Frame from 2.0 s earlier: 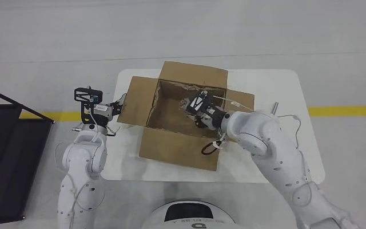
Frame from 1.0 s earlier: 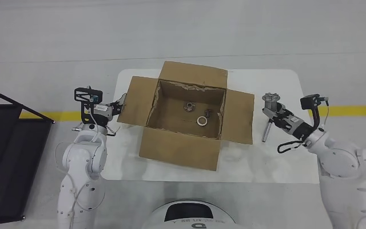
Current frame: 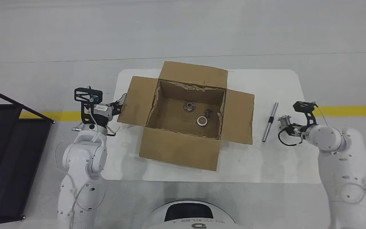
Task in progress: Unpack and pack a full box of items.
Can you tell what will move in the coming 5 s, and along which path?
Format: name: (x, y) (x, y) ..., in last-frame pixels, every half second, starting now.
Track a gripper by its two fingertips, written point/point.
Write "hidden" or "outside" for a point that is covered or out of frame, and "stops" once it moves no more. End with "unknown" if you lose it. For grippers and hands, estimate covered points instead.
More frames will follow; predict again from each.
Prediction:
robot's right gripper: (281, 127)/(291, 128) (279, 129)/(292, 130) (277, 128)/(294, 130) (277, 127)/(299, 128) (274, 124)/(303, 126) (273, 121)/(300, 123) (275, 115)/(302, 120) (269, 115)/(295, 120) (269, 114)/(295, 119) (274, 112)/(300, 119) (275, 112)/(301, 118)

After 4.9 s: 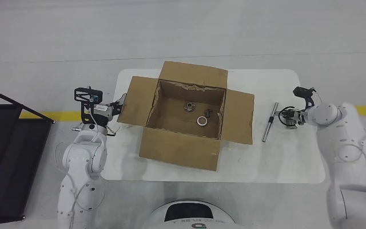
silver metal ring: (202, 121) (202, 121) (202, 121) (202, 121) (202, 121) (202, 121) (202, 120) (201, 115) (194, 113) stops
robot's right gripper: (274, 112)/(301, 118) (281, 107)/(308, 114) (271, 111)/(294, 110) (244, 107)/(261, 90) (189, 122)/(206, 98) (195, 125)/(210, 106) (199, 117)/(211, 104) (203, 113)/(207, 110) (199, 106)/(199, 106) (204, 116)/(212, 106) (205, 115)/(213, 105)

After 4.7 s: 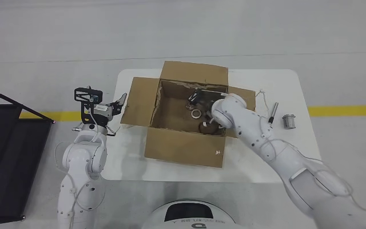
small metal fitting: hidden hidden hidden hidden (251, 102) (288, 117) hidden hidden (298, 124) stops
robot's right gripper: (204, 114)/(213, 104) (205, 115)/(212, 106) (204, 112)/(206, 109) (205, 110)/(206, 109) (254, 106)/(256, 105) (295, 120)/(297, 119) (304, 119)/(306, 120) (297, 120)/(299, 120) (295, 121)/(303, 123) (313, 109)/(323, 113) (256, 110)/(268, 99)

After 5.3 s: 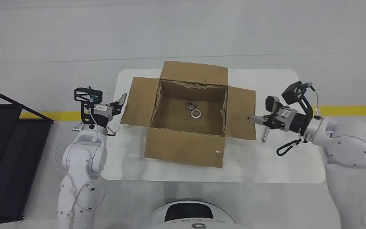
silver metal ring: (196, 113) (196, 113) (196, 113) (196, 113) (196, 113) (194, 116) (191, 122) (189, 125) (189, 125) (190, 120) (190, 118)
robot's right gripper: (248, 119)/(266, 100) (216, 122)/(234, 92) (195, 116)/(202, 106) (195, 119)/(202, 107) (195, 117)/(201, 107) (194, 114)/(198, 108) (191, 108)/(191, 108) (189, 125)/(193, 113) (189, 126)/(193, 114) (193, 119)/(197, 109) (192, 118)/(197, 108)

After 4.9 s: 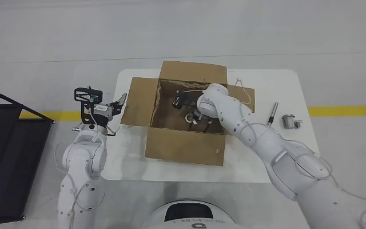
silver metal ring: (190, 118) (190, 119) (192, 118) (205, 108) (217, 98) (258, 108) (287, 124) (295, 137) (295, 136) (292, 136) (292, 136)
robot's right gripper: (193, 117)/(198, 107) (192, 119)/(195, 112) (192, 115)/(193, 114) (189, 96)/(189, 96) (223, 89)/(224, 89) (243, 95)/(243, 94) (292, 138)/(292, 137) (300, 138)/(300, 138) (300, 134)/(300, 134) (295, 134)/(298, 133) (302, 125)/(309, 124)

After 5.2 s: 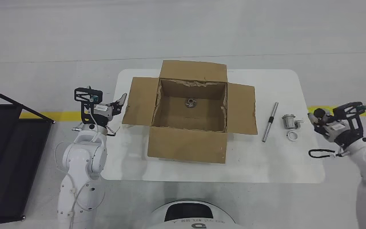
robot's right gripper: (306, 114)/(314, 111) (289, 116)/(323, 96) (232, 123)/(254, 84) (194, 122)/(206, 86) (186, 122)/(193, 95) (187, 117)/(195, 89) (187, 113)/(190, 96) (187, 111)/(190, 97) (189, 111)/(192, 95) (189, 114)/(192, 101) (182, 108)/(185, 95)

